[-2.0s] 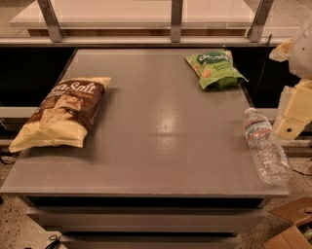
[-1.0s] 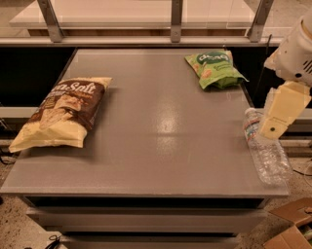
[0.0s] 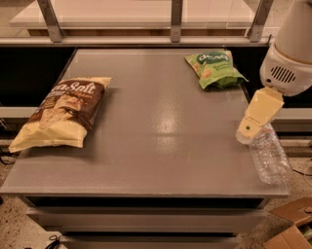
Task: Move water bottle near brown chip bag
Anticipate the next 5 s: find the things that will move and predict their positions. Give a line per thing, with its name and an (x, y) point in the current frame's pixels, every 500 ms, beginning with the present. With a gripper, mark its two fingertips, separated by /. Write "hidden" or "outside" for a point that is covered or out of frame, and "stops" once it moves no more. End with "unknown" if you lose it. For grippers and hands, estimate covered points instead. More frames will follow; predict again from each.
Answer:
clear plastic water bottle: (267, 148) (267, 148) (266, 148) (265, 148) (264, 148) (262, 146) (259, 142) (239, 127) (212, 113) stops
robot gripper with yellow fingers: (242, 141)/(273, 94) (238, 145)/(278, 106) (239, 148)/(279, 117) (243, 150)/(279, 128) (247, 153)/(278, 138) (248, 152)/(275, 140) (247, 148)/(268, 136) (230, 134)/(246, 122) (211, 124)/(221, 111) (213, 124)/(223, 111) (214, 123)/(224, 110)

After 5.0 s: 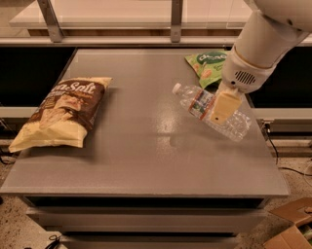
clear plastic water bottle: (213, 112) (193, 100) (166, 94) (145, 91) (141, 93) (134, 97) (129, 104) (126, 107) stops
robot gripper with yellow fingers: (214, 123)/(224, 110) (198, 114)/(205, 99) (174, 108)/(176, 91) (154, 106)/(156, 88) (149, 106)/(150, 89) (142, 109)/(143, 92) (136, 114)/(136, 98) (134, 117)/(134, 101) (134, 119)/(134, 103) (134, 119)/(134, 102) (134, 123)/(133, 97)

